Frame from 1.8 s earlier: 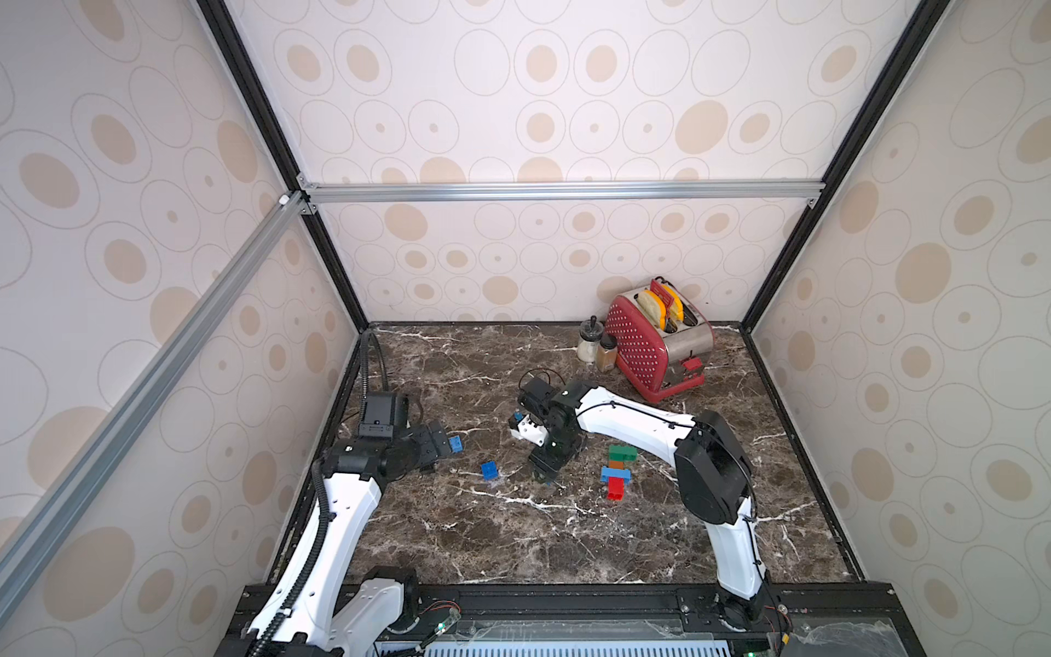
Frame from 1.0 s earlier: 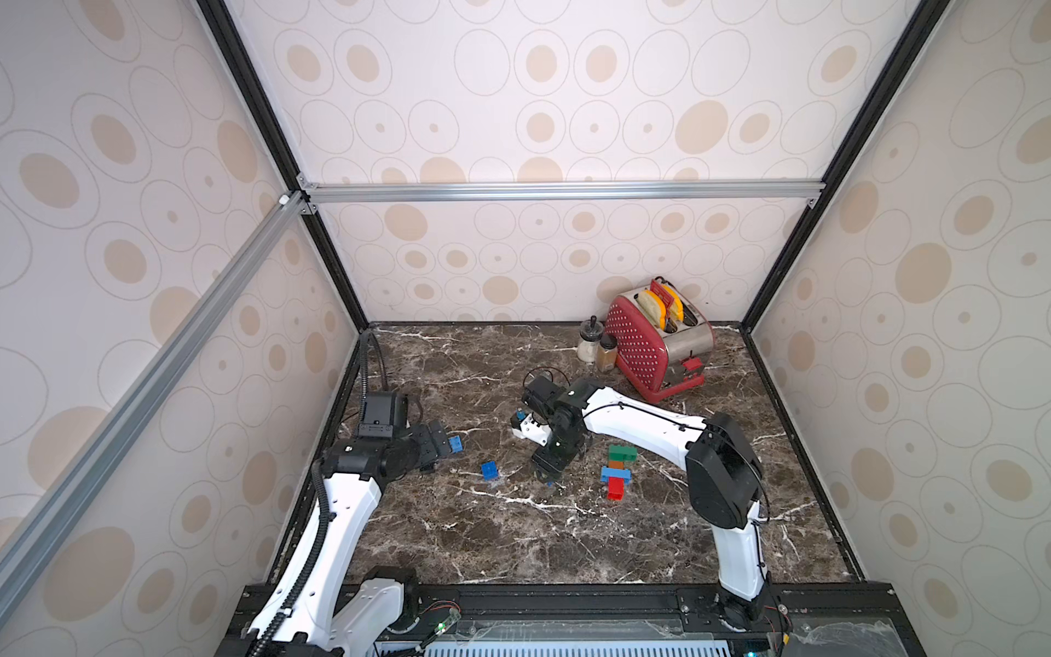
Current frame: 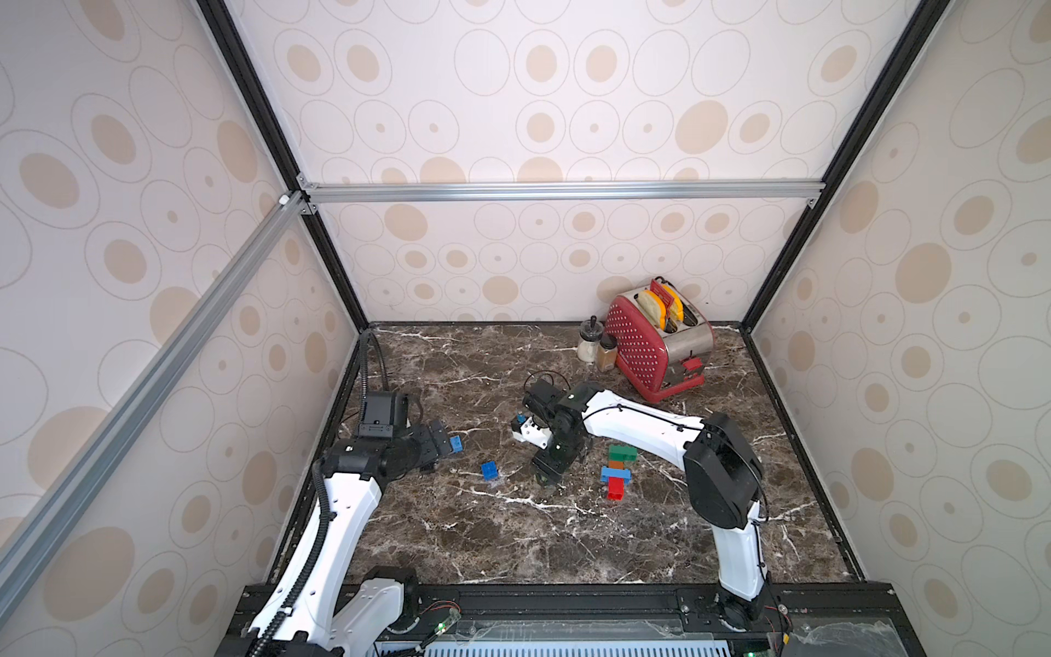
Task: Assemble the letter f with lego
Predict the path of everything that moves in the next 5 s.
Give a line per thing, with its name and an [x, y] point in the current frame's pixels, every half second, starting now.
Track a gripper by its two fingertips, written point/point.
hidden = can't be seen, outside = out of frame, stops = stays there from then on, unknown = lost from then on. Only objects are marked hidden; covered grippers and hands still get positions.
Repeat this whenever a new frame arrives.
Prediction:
robot's left gripper: [404, 458]/[446, 438] [409, 457]/[450, 437] [413, 458]/[453, 438] [416, 459]/[456, 439] [417, 458]/[457, 438] [417, 458]/[457, 437] [417, 458]/[457, 438] [418, 458]/[457, 438] [420, 458]/[460, 438] [509, 472]/[549, 467] [534, 488]/[574, 485]
robot's right gripper: [542, 482]/[557, 464] [541, 482]/[556, 464] [540, 483]/[556, 464] [545, 485]/[560, 467] [547, 485]/[561, 466] [547, 484]/[561, 466] [547, 485]/[562, 466] [544, 483]/[559, 466] [536, 468]/[552, 451] [624, 419]/[649, 416] [630, 428]/[655, 426]

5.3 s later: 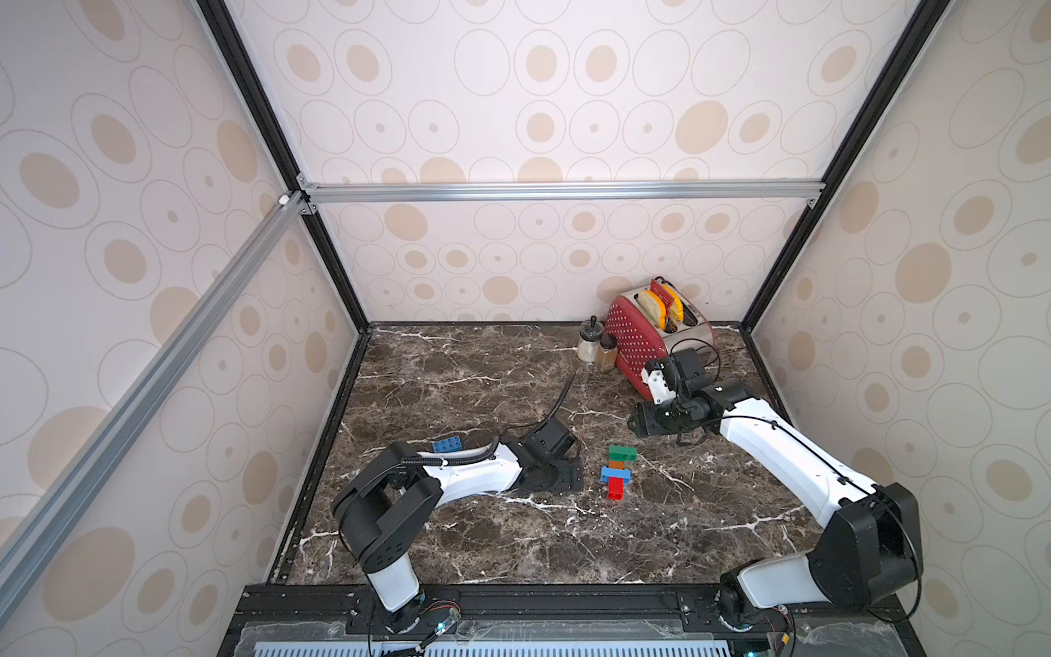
robot's left gripper: [540, 483]/[580, 479] [553, 465]/[591, 458] [482, 435]/[520, 418] [400, 460]/[441, 434] [382, 472]/[424, 444] [412, 475]/[445, 445] [440, 483]/[460, 447] [423, 483]/[450, 450] stops
robot's right gripper: [631, 425]/[657, 423] [632, 424]/[658, 423] [607, 437]/[633, 433] [549, 447]/[575, 447] [544, 456]/[571, 461] [544, 464]/[571, 470] stops

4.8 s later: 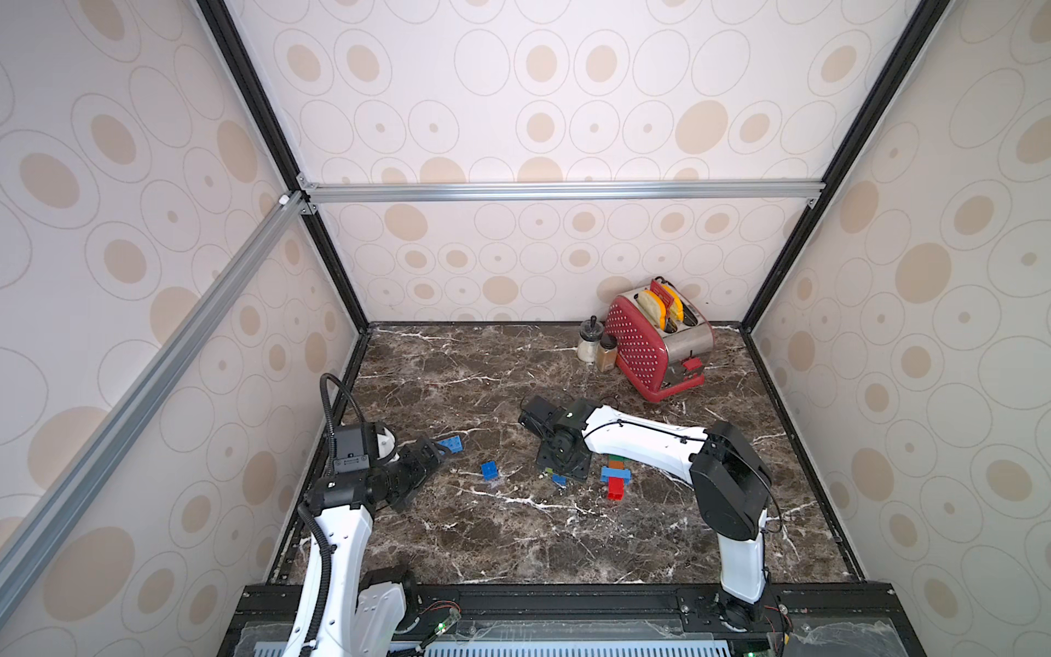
robot's left gripper: [421, 484]/[448, 451] [420, 484]/[447, 451] [419, 480]/[446, 448] [417, 480]/[444, 448] [387, 468]/[419, 433] [374, 476]/[406, 438] [378, 475]/[409, 439] [381, 475]/[411, 438] [392, 468]/[419, 437] [493, 478]/[512, 464] [523, 466]/[534, 459]
robot's right gripper: [548, 466]/[574, 475] [542, 466]/[568, 469] [541, 473]/[573, 471] [541, 470]/[576, 462] [487, 454]/[516, 440] [482, 474]/[506, 462] [477, 474]/[496, 465] [483, 474]/[496, 468] [483, 461]/[494, 455] [566, 431]/[579, 427] [564, 451]/[577, 447]

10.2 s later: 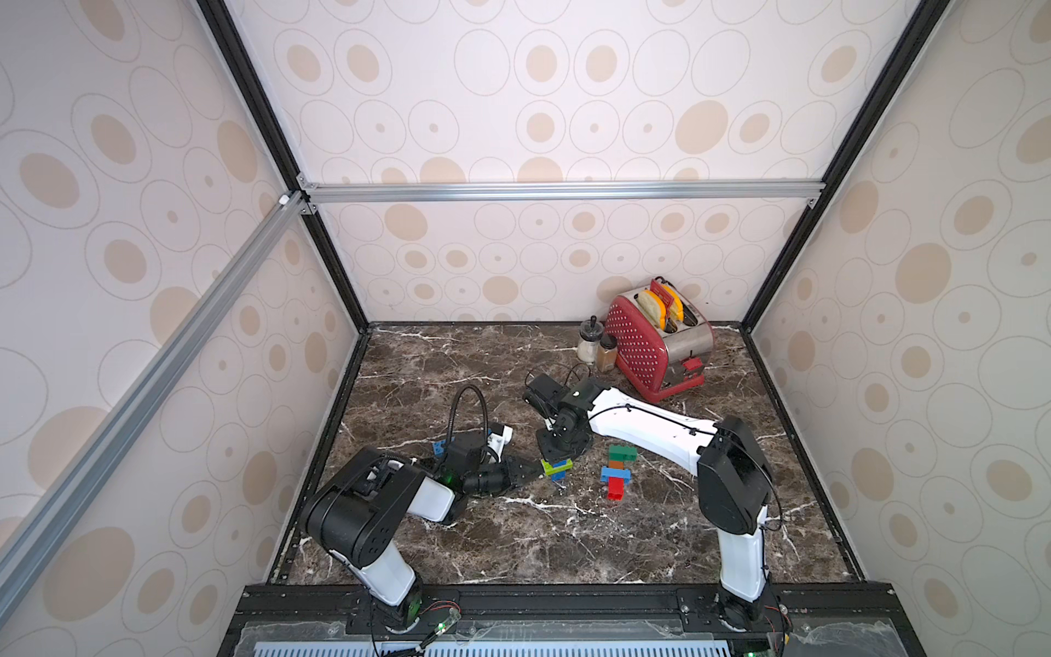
small black brick: [427, 465] [427, 465] [427, 465] [427, 465] hidden hidden [427, 465] [433, 462] [446, 457] [455, 453] [456, 453]
robot's left gripper: [539, 474]/[544, 471] [539, 476]/[544, 472] [539, 475]/[544, 472] [537, 474]/[542, 471] [499, 465]/[527, 451] [445, 470]/[479, 446] [408, 476]/[439, 445] [419, 467]/[448, 438] [457, 464]/[490, 441] [415, 443]/[446, 413] [431, 446]/[454, 414]
robot's right gripper: [550, 458]/[563, 455] [550, 460]/[562, 456] [549, 461]/[562, 457] [549, 461]/[562, 456] [542, 465]/[560, 457] [534, 453]/[558, 442] [542, 447]/[571, 432] [555, 448]/[583, 435] [559, 440]/[588, 429] [541, 419]/[570, 408] [544, 430]/[571, 419]

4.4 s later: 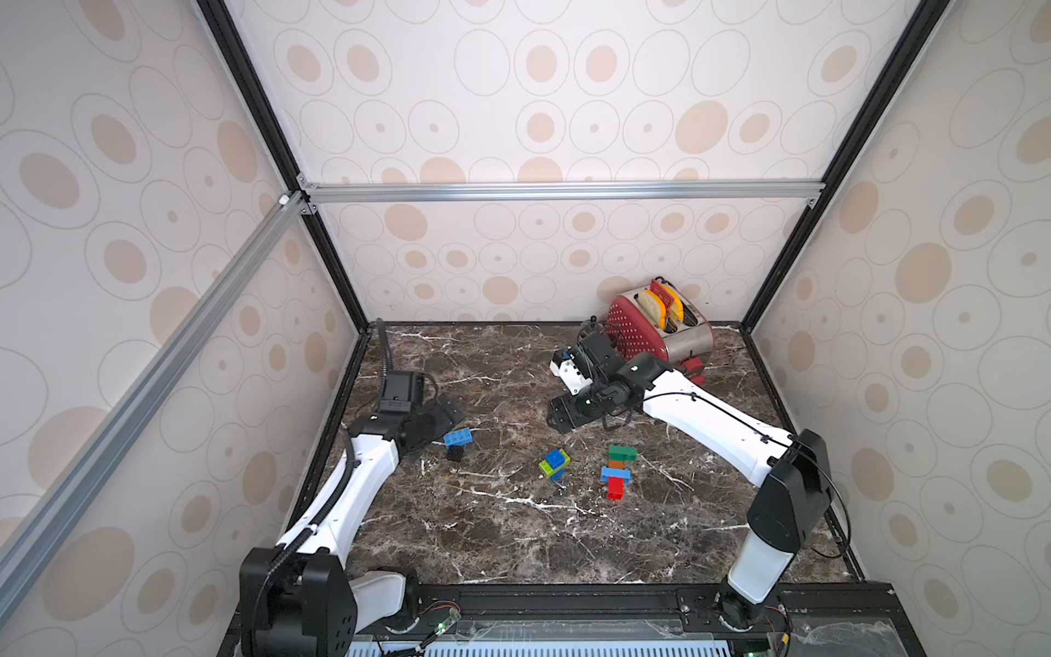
small black brick: [455, 453] [456, 453] [456, 453] [476, 455] hidden hidden hidden hidden hidden hidden hidden
robot's left gripper: [426, 441]/[459, 412] [430, 448]/[454, 416] [439, 448]/[459, 416] [468, 460]/[491, 430] [389, 455]/[409, 416] [388, 466]/[404, 425] [389, 461]/[405, 421] [391, 462]/[406, 422] [393, 461]/[409, 423] [467, 457]/[489, 433] [513, 473]/[527, 459]
robot's right gripper: [549, 423]/[578, 411] [538, 422]/[566, 411] [548, 431]/[575, 419] [545, 427]/[573, 416] [490, 446]/[510, 432] [471, 465]/[492, 450] [464, 459]/[482, 446] [467, 460]/[480, 450] [466, 454]/[476, 446] [543, 420]/[554, 414] [554, 448]/[565, 442]

